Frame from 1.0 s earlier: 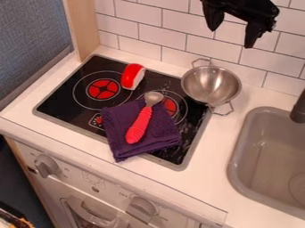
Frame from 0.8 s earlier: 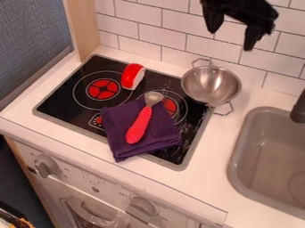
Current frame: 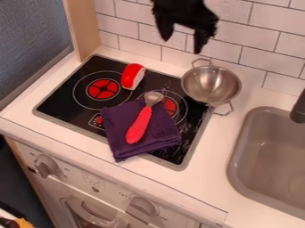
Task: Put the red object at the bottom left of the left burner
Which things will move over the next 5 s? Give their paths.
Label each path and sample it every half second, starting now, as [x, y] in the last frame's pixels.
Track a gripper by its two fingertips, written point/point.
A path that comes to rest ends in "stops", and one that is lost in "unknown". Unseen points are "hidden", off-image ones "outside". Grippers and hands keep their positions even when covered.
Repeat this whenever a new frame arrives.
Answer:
red and white toy sushi: [133, 77] [133, 77] [133, 77] [131, 76] [128, 74] [133, 71] [132, 60] [114, 61] [92, 78] [70, 95] [59, 105]
black robot gripper: [165, 40]/[197, 53] [135, 59]/[165, 69] [114, 70]/[145, 79] [109, 78]/[138, 85] [115, 78]/[137, 84] [121, 76]/[142, 82] [120, 65]/[141, 70] [102, 67]/[124, 71] [79, 84]/[103, 88] [56, 102]/[82, 105] [44, 113]/[73, 115]

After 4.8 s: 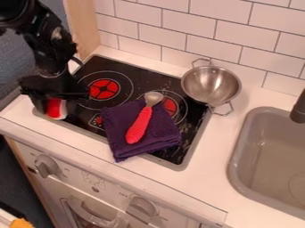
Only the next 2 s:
red and white toy sushi: [57, 105] [63, 106] [66, 106] stops
black robot gripper: [43, 113]/[70, 115] [47, 113]/[78, 115] [46, 104]/[82, 106] [43, 86]/[81, 89] [43, 79]/[82, 82]

